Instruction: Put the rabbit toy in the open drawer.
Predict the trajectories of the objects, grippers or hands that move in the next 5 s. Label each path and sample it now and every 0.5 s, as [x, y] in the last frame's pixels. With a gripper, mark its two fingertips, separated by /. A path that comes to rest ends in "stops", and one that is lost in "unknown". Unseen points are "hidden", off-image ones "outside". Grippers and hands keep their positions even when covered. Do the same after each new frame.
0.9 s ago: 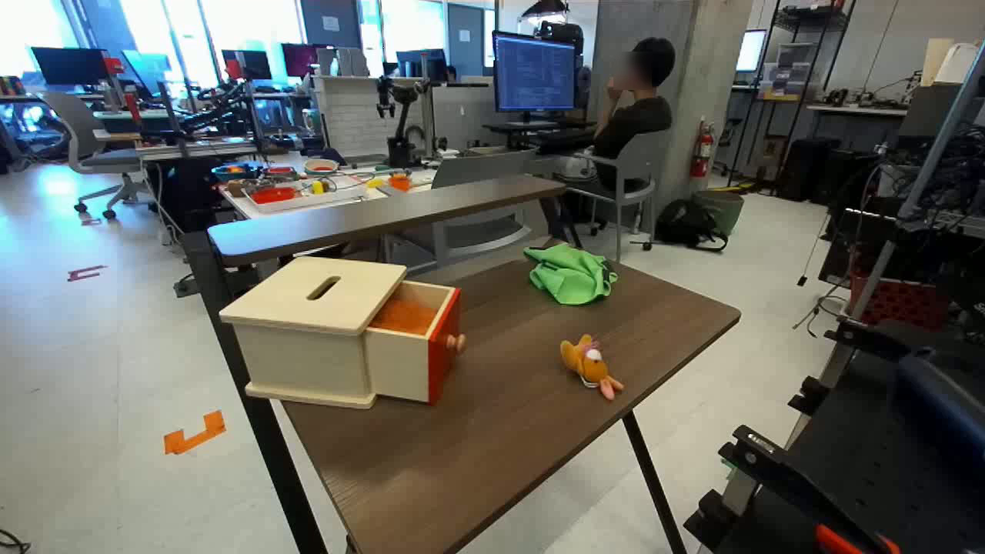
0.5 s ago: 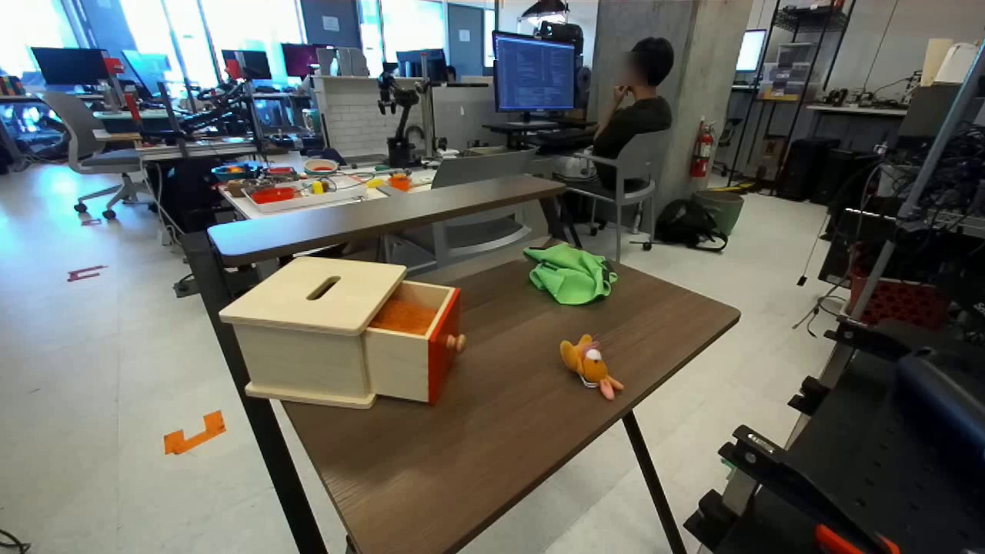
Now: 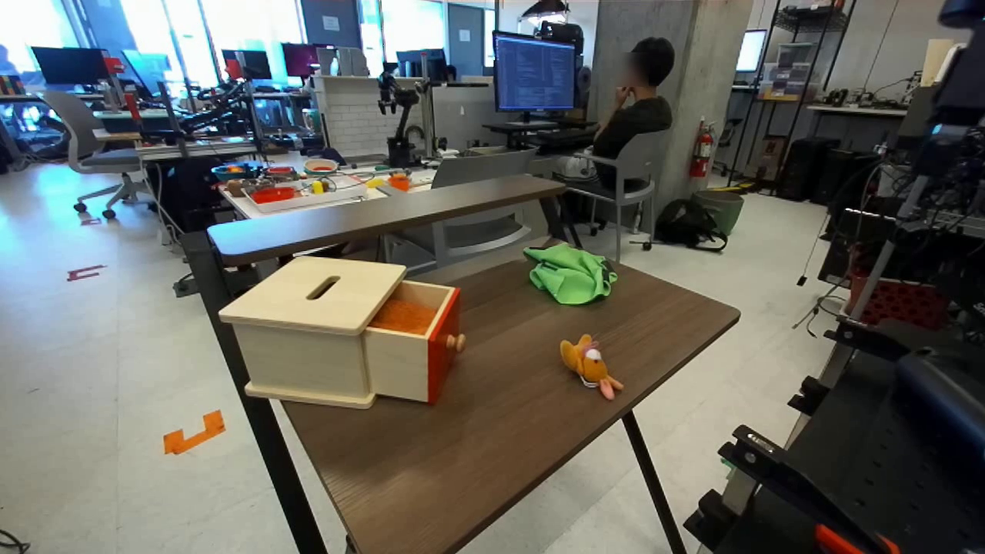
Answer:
orange plush rabbit toy: [589, 365] [589, 365] [589, 365] [589, 365] [582, 364] [557, 346] [500, 282] [454, 267] [431, 287] [423, 304] [420, 310]
gripper: [922, 170]/[926, 178] [741, 259]/[723, 282] [633, 315]/[603, 341] [596, 343]/[572, 367] [583, 354]/[575, 361] [554, 339]/[550, 341] [500, 271]/[495, 271] [454, 252]/[448, 252] [433, 281]/[426, 281] [431, 298]/[419, 298] [446, 295]/[407, 296]

